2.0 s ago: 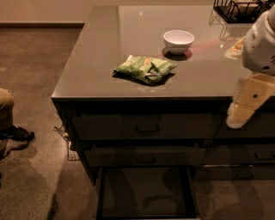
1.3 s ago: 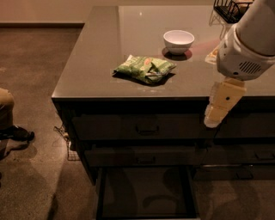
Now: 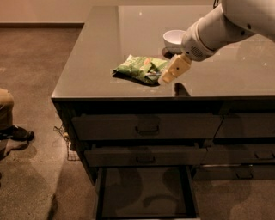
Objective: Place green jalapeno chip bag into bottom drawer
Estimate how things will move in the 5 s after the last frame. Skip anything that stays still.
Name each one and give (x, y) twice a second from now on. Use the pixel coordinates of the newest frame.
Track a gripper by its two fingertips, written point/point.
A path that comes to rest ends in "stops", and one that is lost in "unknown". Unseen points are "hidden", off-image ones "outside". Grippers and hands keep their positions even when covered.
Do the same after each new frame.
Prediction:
green jalapeno chip bag: (145, 69) (145, 69) (145, 69) (145, 69) (145, 69) (140, 70) (138, 68) (142, 65) (146, 65) (142, 85) (133, 118)
robot gripper: (162, 82)/(181, 48) (150, 79)/(171, 47) (140, 77)/(161, 48) (135, 79)/(155, 52) (133, 78)/(147, 56) (136, 73)/(140, 63) (137, 67)/(139, 63) (143, 61)/(144, 57) (147, 61)/(148, 57) (143, 80)/(145, 76) (137, 113)/(139, 107)

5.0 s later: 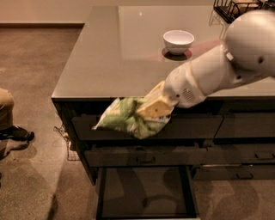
green jalapeno chip bag: (133, 118) (129, 135) (128, 141) (130, 162) (128, 181) (129, 183) (133, 184) (135, 188) (137, 191) stops
robot gripper: (137, 113)/(139, 107) (132, 129)/(135, 124) (132, 134)/(135, 130) (134, 156)/(136, 152) (131, 177)/(133, 173) (132, 179)/(134, 175) (135, 181)/(137, 177) (138, 186)/(140, 181) (140, 188)/(142, 184) stops

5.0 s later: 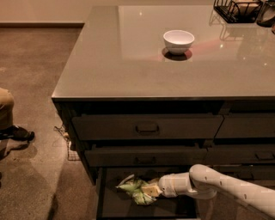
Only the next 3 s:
green jalapeno chip bag: (137, 191) (138, 192) (138, 192) (139, 193) (137, 194) (136, 197) (137, 207)
robot gripper: (141, 188)/(143, 185) (141, 189)/(143, 186) (141, 190)/(143, 187) (141, 191)/(143, 187) (139, 191)/(141, 188) (137, 195)/(142, 186) (135, 202)/(149, 180)

